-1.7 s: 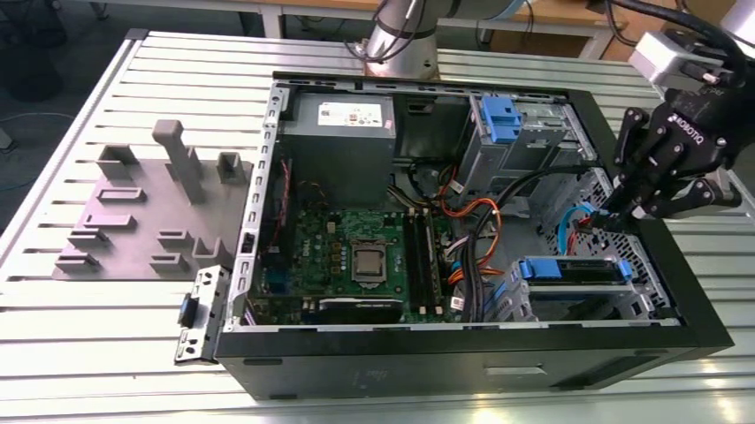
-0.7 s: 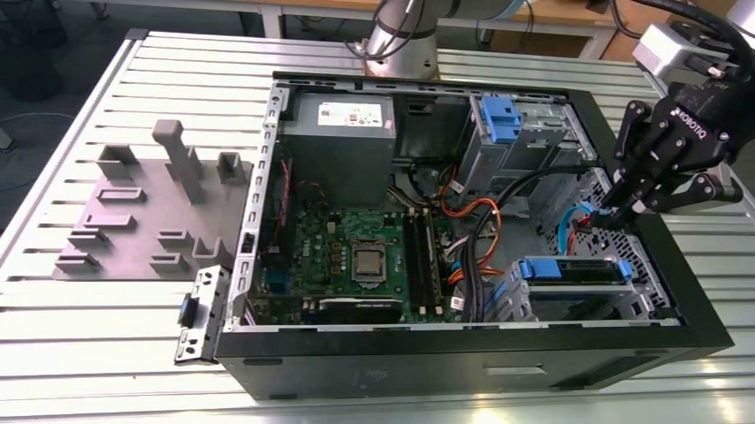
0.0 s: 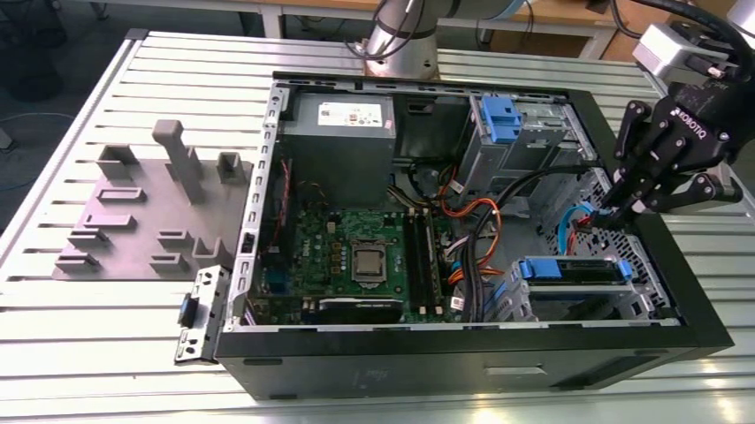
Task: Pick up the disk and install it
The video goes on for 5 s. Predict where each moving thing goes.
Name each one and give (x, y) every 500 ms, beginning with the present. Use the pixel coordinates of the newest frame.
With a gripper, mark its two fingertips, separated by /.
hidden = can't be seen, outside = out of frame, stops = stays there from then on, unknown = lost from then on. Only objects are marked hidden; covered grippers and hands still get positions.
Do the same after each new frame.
gripper: (612, 205)/(621, 221) (610, 202)/(623, 223) (610, 202)/(623, 223) (604, 170)/(640, 232) (602, 167)/(638, 229) stops

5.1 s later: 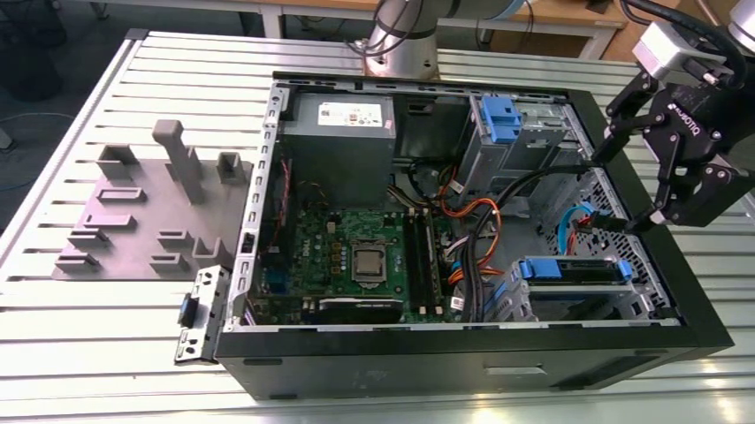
gripper: (601, 163)/(635, 226) (601, 163)/(635, 226) (603, 186)/(616, 212) (604, 189)/(614, 210) (603, 188)/(614, 209) (603, 188)/(614, 209) (603, 187)/(614, 209) (602, 185)/(615, 211) (602, 181)/(617, 213) stops

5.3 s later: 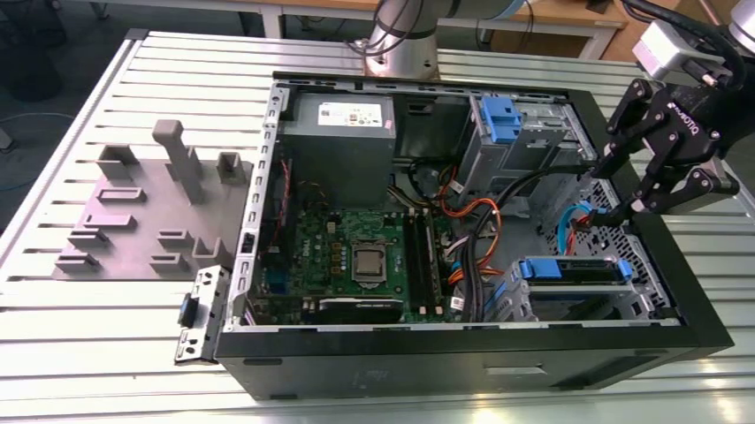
gripper: (601, 178)/(619, 215) (603, 183)/(623, 220) (604, 185)/(624, 222) (606, 190)/(626, 227) (606, 192)/(626, 229) (608, 200)/(623, 227) (609, 203)/(623, 228) (610, 207)/(621, 226) stops

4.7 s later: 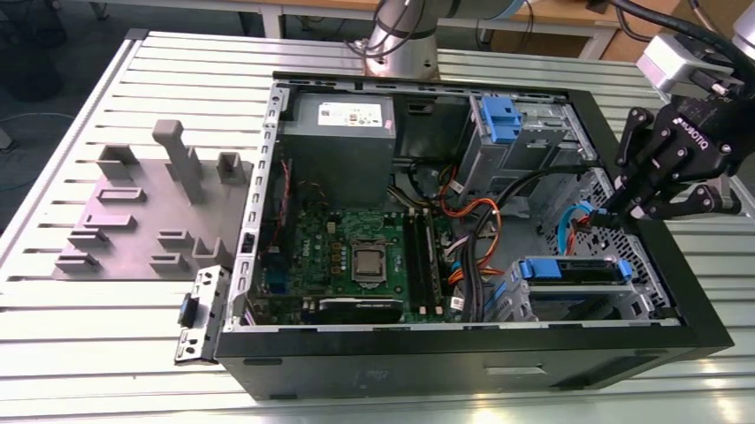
gripper: (613, 213)/(619, 223) (613, 213)/(621, 227) (613, 216)/(618, 225) (614, 217)/(617, 222) (612, 218)/(615, 222) (613, 218)/(616, 223) (610, 220)/(613, 225) (609, 227)/(612, 232) (609, 234)/(612, 239) stops

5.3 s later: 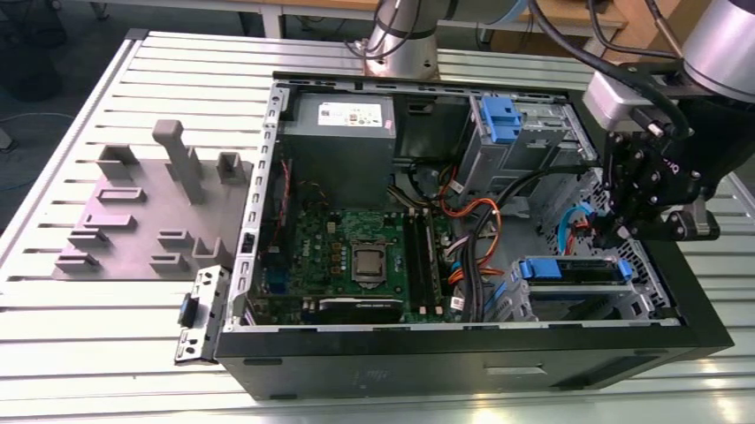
gripper: (608, 237)/(611, 243) (608, 244)/(611, 249) (608, 248)/(611, 254) (605, 250)/(608, 255) (605, 252)/(607, 258) stops

